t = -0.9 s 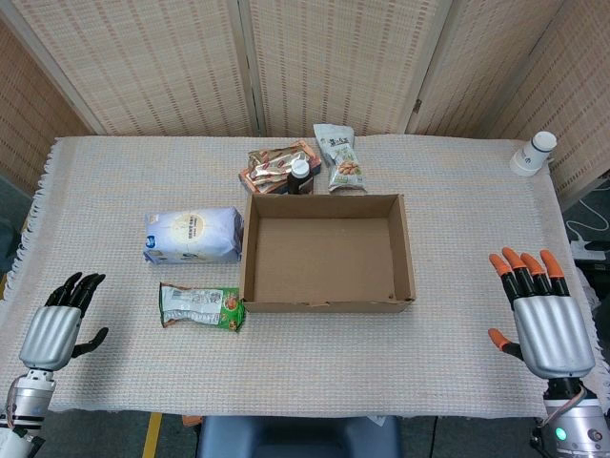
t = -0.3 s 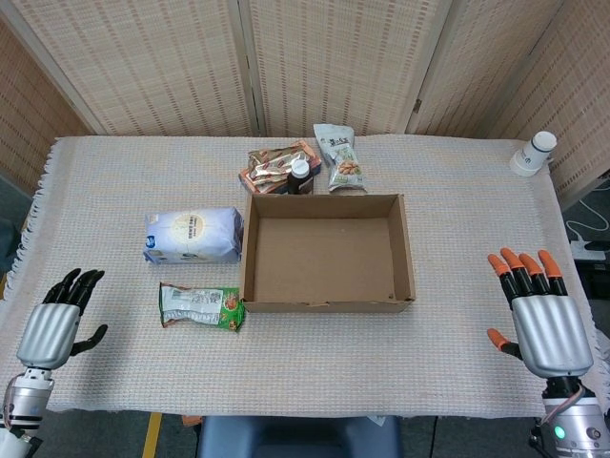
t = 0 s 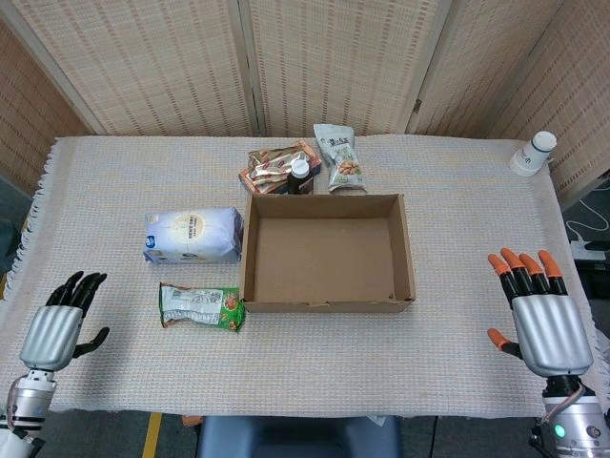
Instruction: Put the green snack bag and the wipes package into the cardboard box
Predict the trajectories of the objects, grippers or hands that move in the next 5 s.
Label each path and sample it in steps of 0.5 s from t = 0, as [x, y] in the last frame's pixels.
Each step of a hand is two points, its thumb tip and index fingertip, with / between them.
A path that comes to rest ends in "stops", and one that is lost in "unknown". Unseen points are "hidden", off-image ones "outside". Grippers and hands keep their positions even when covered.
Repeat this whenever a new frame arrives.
green snack bag: [201, 306] [201, 306] [201, 306] [201, 306] [200, 306] [199, 306] [191, 307] [190, 277] [245, 246] [325, 251] [326, 252]
left robot hand: [107, 329]/[105, 275] [146, 346]/[153, 294] [185, 336]/[203, 288] [190, 332]/[208, 285] [190, 328]/[205, 283] [186, 324]/[196, 291] [176, 324]/[185, 294] [171, 298]/[180, 263] [223, 269]/[238, 230] [304, 271]/[323, 234] [312, 261]/[333, 222]
right robot hand: [490, 331]/[490, 256] [492, 331]/[493, 256] [498, 328]/[501, 253] [500, 326]/[504, 251] [500, 326]/[505, 251] [502, 326]/[507, 250] [502, 325]/[508, 249] [500, 325]/[505, 249] [503, 325]/[508, 248] [509, 322]/[516, 245] [513, 322]/[522, 245]

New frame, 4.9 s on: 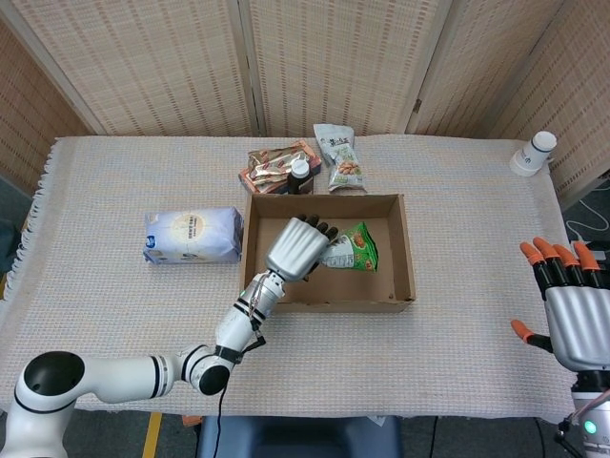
green snack bag: [336, 250] [283, 261] stops
light blue wipes package: [193, 236] [193, 236] [193, 236] [193, 236] [193, 236] [193, 238] [188, 222] [191, 196] [262, 204] [330, 228] [325, 232]
left robot hand: [317, 266]/[336, 231] [293, 241]/[321, 188] [204, 246]/[224, 189] [197, 253]/[209, 200] [187, 258]/[197, 207] [184, 257]/[193, 213] [181, 240]/[190, 198] [187, 216]/[199, 172] [252, 224]/[269, 179] [317, 246]/[335, 202] [310, 245]/[333, 198]
right robot hand: [514, 322]/[522, 244] [512, 322]/[519, 246] [503, 324]/[507, 251] [505, 323]/[510, 249] [506, 321]/[511, 247] [506, 320]/[511, 248] [505, 320]/[510, 248] [505, 320]/[511, 247] [506, 320]/[513, 246] [511, 320]/[518, 246] [514, 322]/[521, 246]

